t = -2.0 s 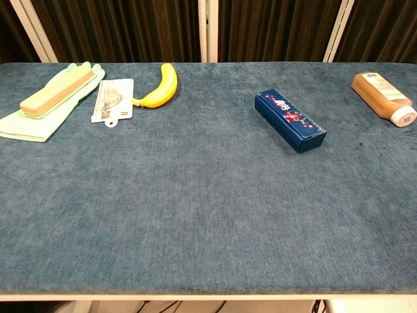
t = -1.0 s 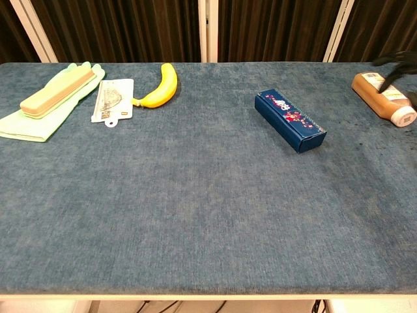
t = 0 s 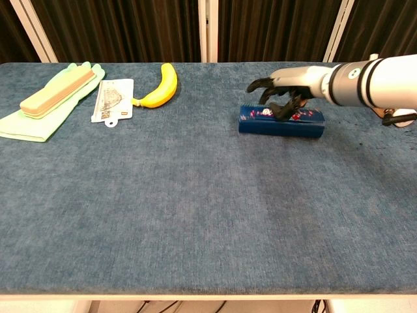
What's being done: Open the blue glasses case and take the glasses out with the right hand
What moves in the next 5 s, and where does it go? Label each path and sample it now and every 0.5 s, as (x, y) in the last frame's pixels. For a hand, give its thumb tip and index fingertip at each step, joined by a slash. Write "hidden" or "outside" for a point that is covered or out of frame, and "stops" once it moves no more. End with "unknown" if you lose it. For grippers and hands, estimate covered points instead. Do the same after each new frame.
blue glasses case: (281, 121) (278, 123) (278, 123) (278, 123) (278, 123) (291, 134) (282, 131) (274, 125) (272, 123) (264, 124) (244, 127)
wire-frame glasses: hidden hidden hidden hidden hidden hidden hidden hidden (280, 130) (273, 131) (253, 133)
right robot hand: (270, 104)/(261, 104) (275, 122)/(262, 99) (283, 124)/(269, 104) (279, 125)/(268, 109) (280, 124)/(269, 112) (293, 132)/(281, 119) (279, 127)/(269, 113) (264, 109)/(250, 90) (290, 95)/(276, 83) (328, 96)/(314, 106) (294, 107)/(282, 112)

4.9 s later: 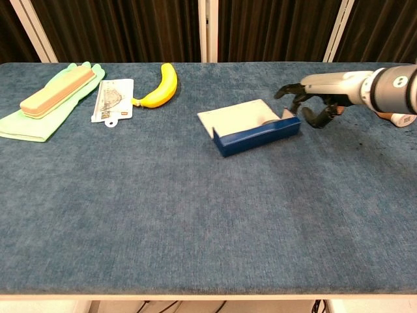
blue glasses case: (248, 126) (227, 129) (219, 130) (255, 139) (276, 145) (272, 152) (266, 160) (265, 161) (265, 161) (267, 161) (267, 155)
wire-frame glasses: (257, 132) (237, 134) hidden hidden (282, 130) (268, 135) (253, 142) (251, 143) (251, 143) (253, 143) (252, 137)
right robot hand: (304, 109)/(293, 115) (253, 100)/(238, 101) (211, 143)/(200, 143) (286, 133)/(270, 138) (324, 112)/(308, 121) (276, 109)/(264, 116) (246, 128)/(235, 119) (255, 131)/(245, 119) (255, 133)/(247, 123) (254, 132)/(247, 125) (251, 125)/(246, 120)

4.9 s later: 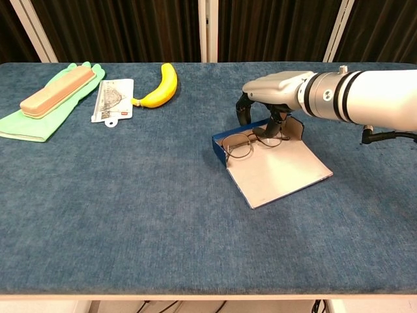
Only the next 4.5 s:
blue glasses case: (269, 160) (259, 134) (244, 123) (240, 128) (240, 135) stops
wire-frame glasses: (253, 142) (245, 116) (235, 108) (243, 134) (251, 155) (251, 155) (251, 155) (249, 154) (207, 164) (176, 184)
right robot hand: (253, 130)/(248, 125) (245, 104)/(241, 99) (233, 91)/(231, 86) (230, 101)/(228, 92) (233, 113)/(224, 90) (254, 134)/(237, 117) (253, 150)/(238, 142) (248, 148)/(243, 146) (206, 157)/(203, 155) (194, 161)/(166, 127)

